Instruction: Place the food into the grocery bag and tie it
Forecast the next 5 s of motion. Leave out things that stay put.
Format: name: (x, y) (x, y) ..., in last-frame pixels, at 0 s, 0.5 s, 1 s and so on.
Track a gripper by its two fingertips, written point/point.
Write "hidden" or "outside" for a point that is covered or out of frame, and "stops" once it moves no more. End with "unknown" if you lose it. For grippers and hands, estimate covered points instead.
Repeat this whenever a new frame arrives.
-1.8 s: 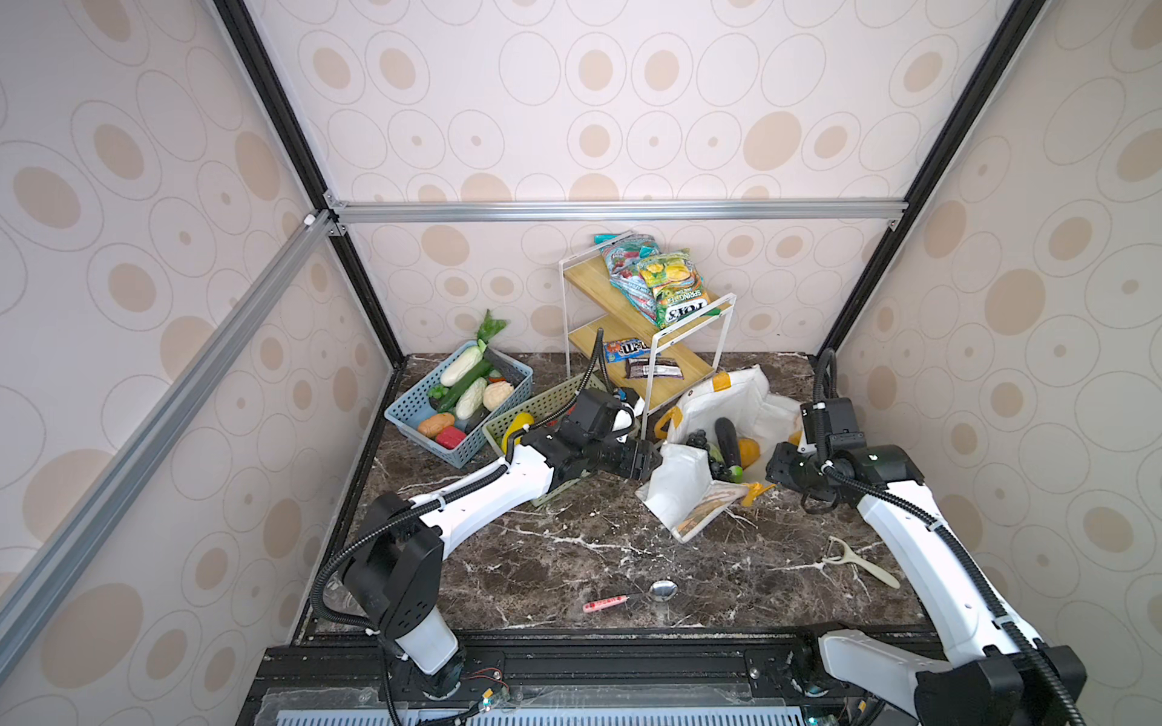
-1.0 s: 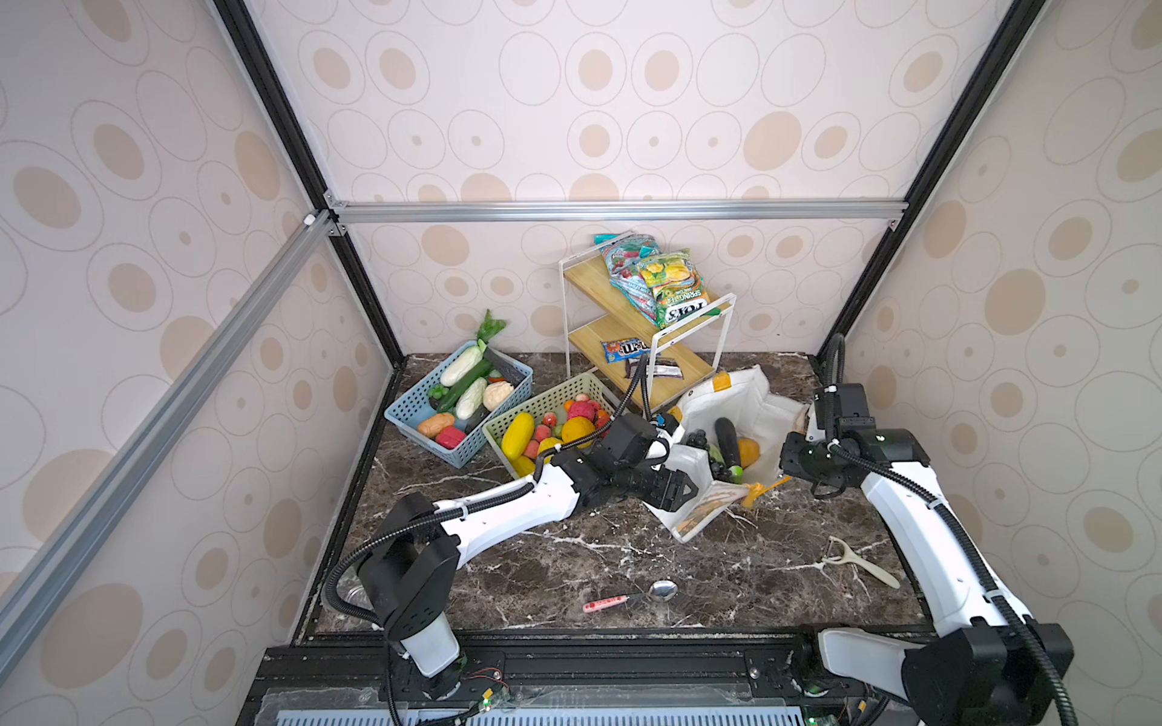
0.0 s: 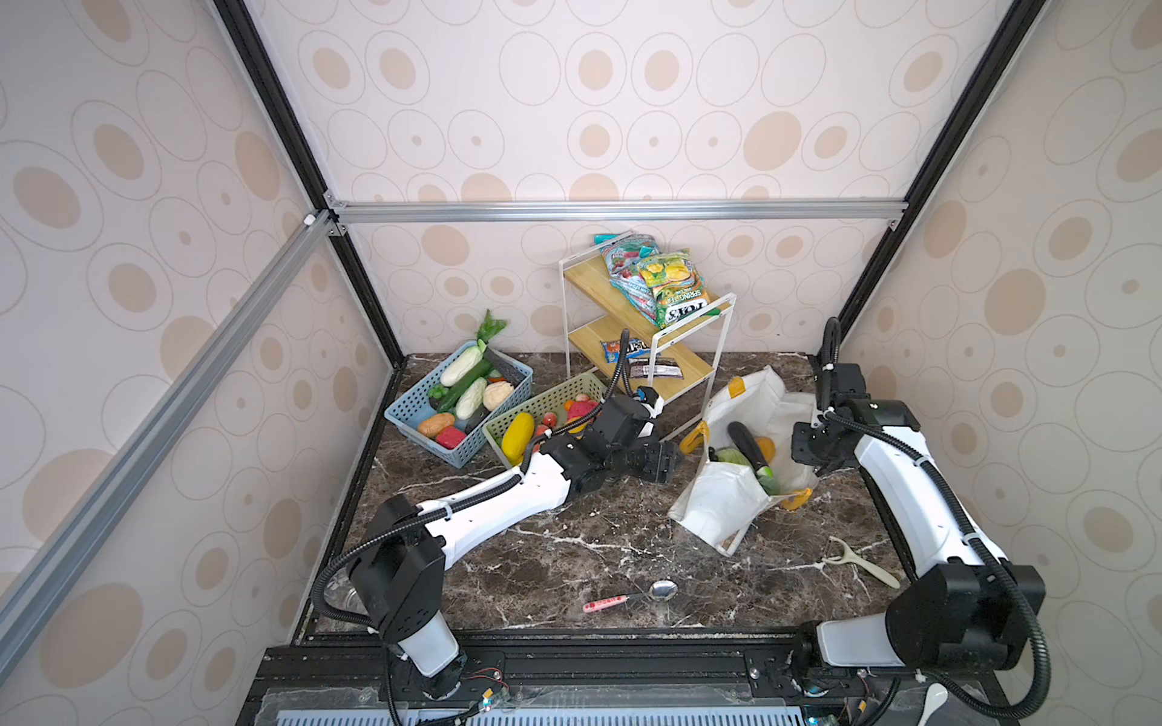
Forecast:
white grocery bag with yellow handles: (743, 461) (739, 459) (739, 459) (737, 460) (729, 462) (722, 462) stops
left gripper: (688, 465)/(688, 452) (688, 463)/(685, 446) (695, 456)/(688, 441) (696, 447)/(688, 436) (684, 443)/(678, 436) (678, 448)/(673, 441) (675, 452)/(670, 445) (675, 452)/(670, 445) (672, 455)/(666, 447) (666, 459)/(660, 451) (632, 484)/(630, 465)
right gripper: (793, 452)/(793, 441) (779, 439)/(779, 427) (775, 441)/(775, 428) (774, 440)/(775, 427) (770, 436)/(772, 423) (773, 440)/(777, 425) (800, 463)/(806, 445) (781, 490)/(784, 474) (789, 481)/(792, 469) (799, 471)/(801, 464) (821, 457)/(824, 448)

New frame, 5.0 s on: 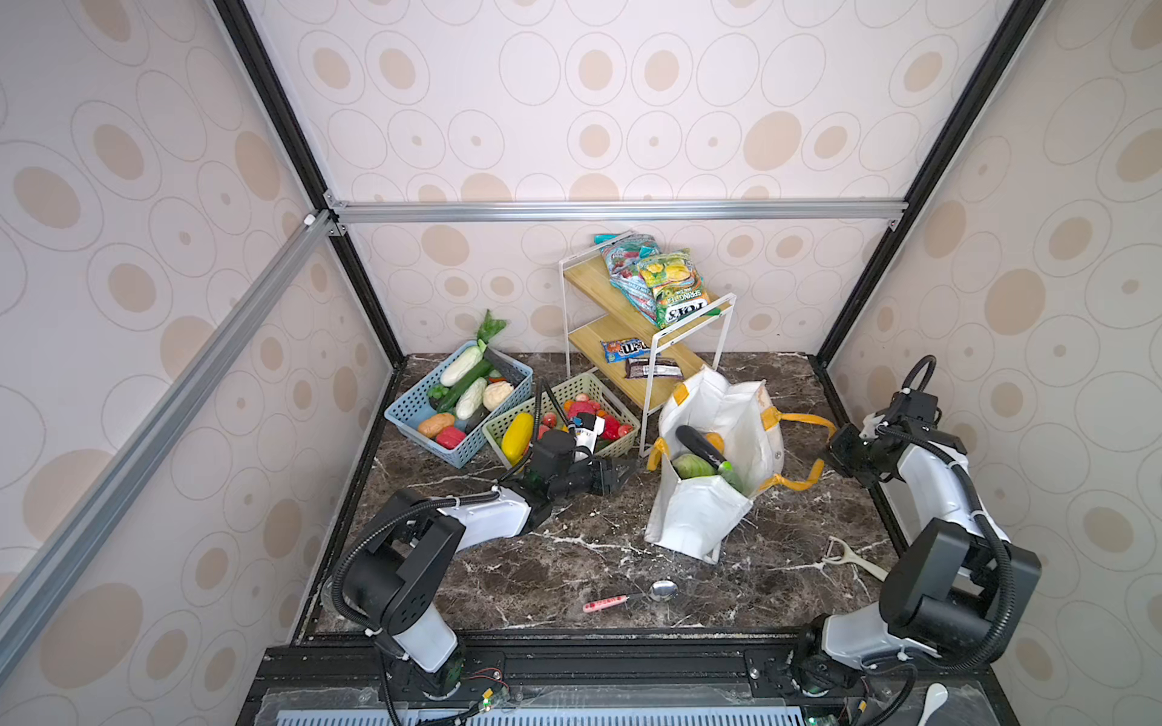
white grocery bag with yellow handles: (719, 461) (719, 461) (720, 460) (722, 460) (728, 461) (728, 470) (722, 478) (721, 483) stops
left gripper: (630, 485)/(628, 466) (654, 468)/(648, 452) (658, 470)/(653, 453) (662, 471)/(658, 455) (658, 449)/(655, 440) (662, 414)/(660, 406) (690, 403)/(687, 394) (729, 407)/(722, 394) (728, 409)/(718, 395) (734, 404)/(724, 390) (752, 419)/(740, 401)
right gripper: (821, 457)/(824, 448) (821, 457)/(824, 448) (826, 445)/(830, 437) (833, 433)/(837, 425) (830, 398)/(833, 389) (782, 384)/(784, 377) (748, 390)/(750, 383) (734, 390)/(735, 383) (727, 390)/(729, 382) (735, 400)/(737, 392) (758, 414)/(760, 407)

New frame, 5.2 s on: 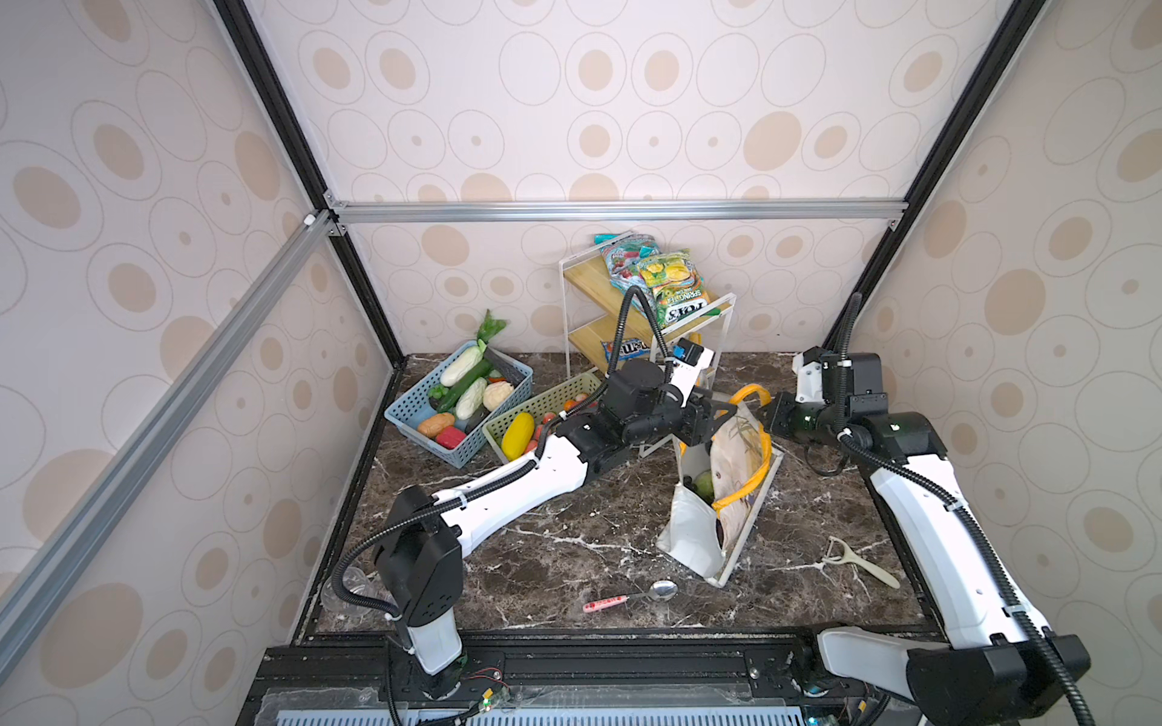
left gripper: (735, 414)/(726, 396) (750, 411)/(740, 397) (766, 423)/(756, 407) (754, 416)/(740, 401) (707, 370)/(699, 359) (677, 373)/(670, 358) (695, 385)/(689, 371) (712, 398)/(708, 383) (721, 395)/(717, 384) (722, 387)/(718, 378) (720, 382)/(716, 373)
right gripper: (761, 416)/(763, 408) (763, 420)/(765, 412) (781, 435)/(783, 428) (783, 444)/(785, 436) (780, 434)/(782, 427) (777, 423)/(779, 416) (766, 415)/(768, 407) (756, 406)/(758, 397) (742, 402)/(744, 393) (735, 398)/(737, 388) (734, 397)/(738, 382)

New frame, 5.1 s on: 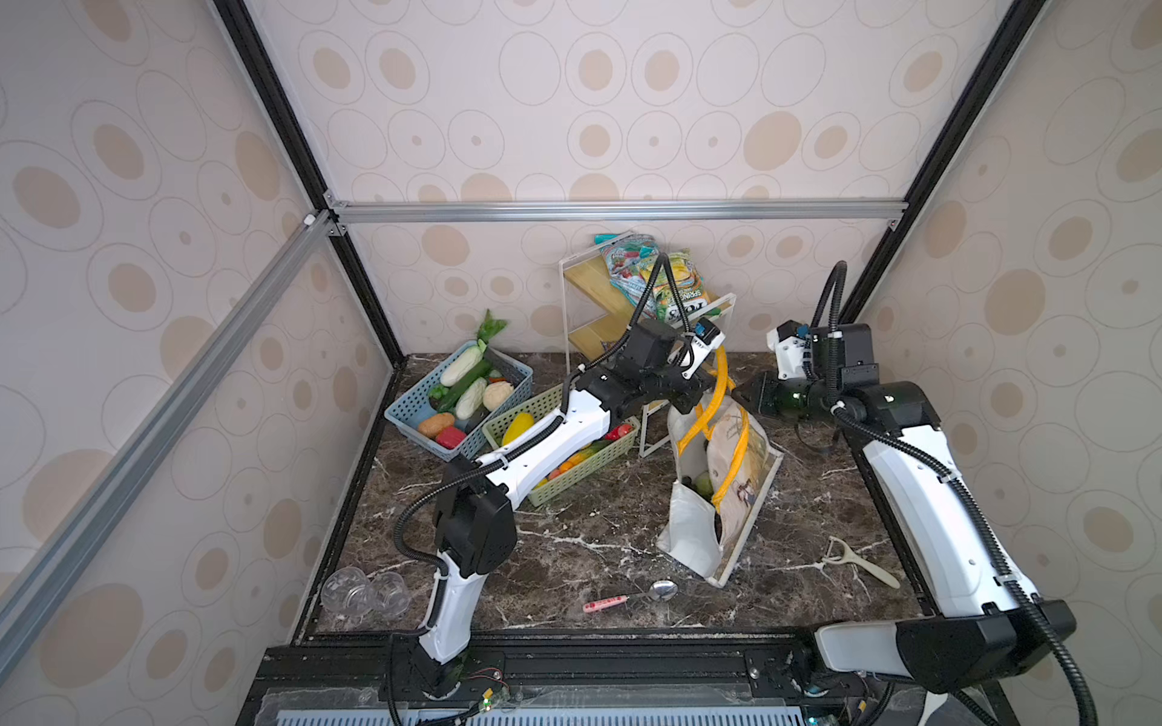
left gripper: (719, 381)/(715, 372) (717, 378)/(714, 368) (717, 378)/(714, 368) (717, 378)/(714, 368) (698, 391)/(694, 382) (662, 410)/(658, 401) (659, 398)/(655, 389) (675, 380)/(671, 371) (686, 381)/(682, 372) stops
right gripper: (733, 397)/(737, 381) (797, 430)/(804, 408) (717, 428)/(714, 414) (713, 416)/(714, 404) (733, 419)/(736, 409) (763, 434)/(765, 426) (741, 433)/(743, 421) (720, 435)/(722, 417) (719, 441)/(721, 420) (715, 431)/(716, 405) (707, 415)/(710, 394)

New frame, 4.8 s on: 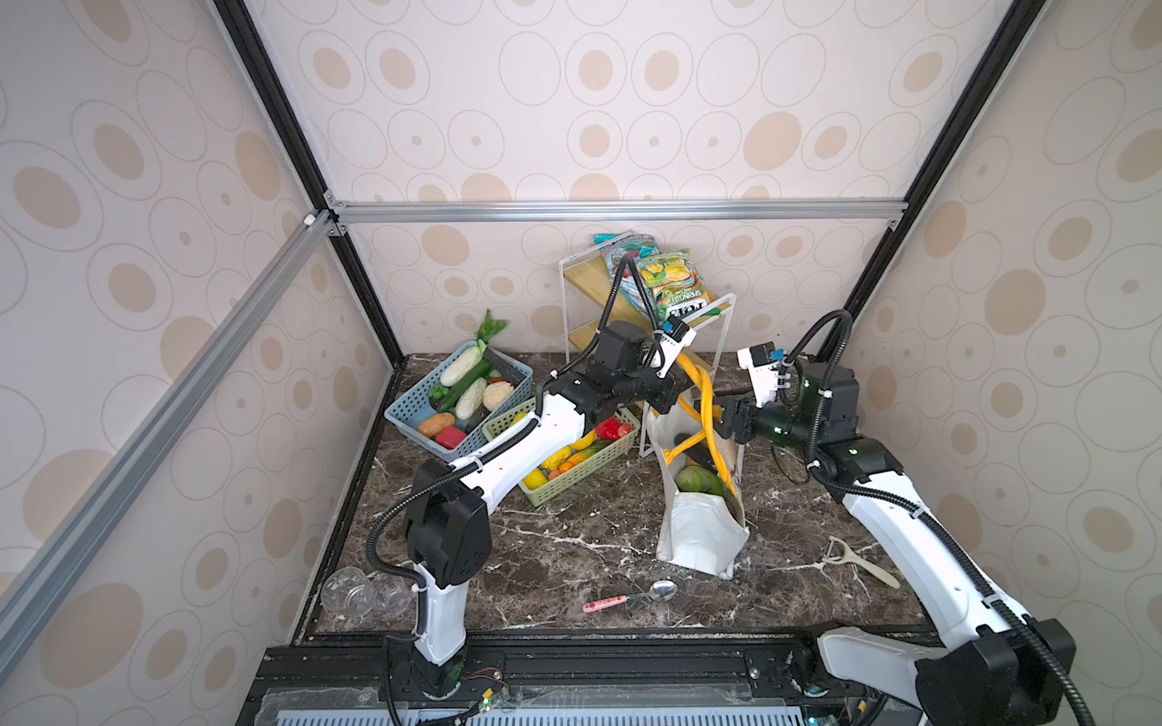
left gripper: (694, 381)/(690, 372) (678, 395)/(675, 386) (645, 419)/(643, 410) (627, 428)/(625, 419) (620, 427)/(618, 418) (619, 423)/(617, 414) (620, 417)/(619, 408) (612, 405)/(609, 392) (596, 387)/(589, 366) (551, 390)/(536, 370) (487, 435)/(452, 423)
right gripper: (712, 423)/(714, 394) (733, 424)/(735, 409) (764, 448)/(766, 439) (766, 461)/(768, 452) (765, 462)/(767, 453) (767, 460)/(769, 450) (772, 453)/(774, 444) (785, 443)/(792, 429) (797, 428)/(815, 406) (783, 431)/(803, 414) (754, 458)/(779, 443)

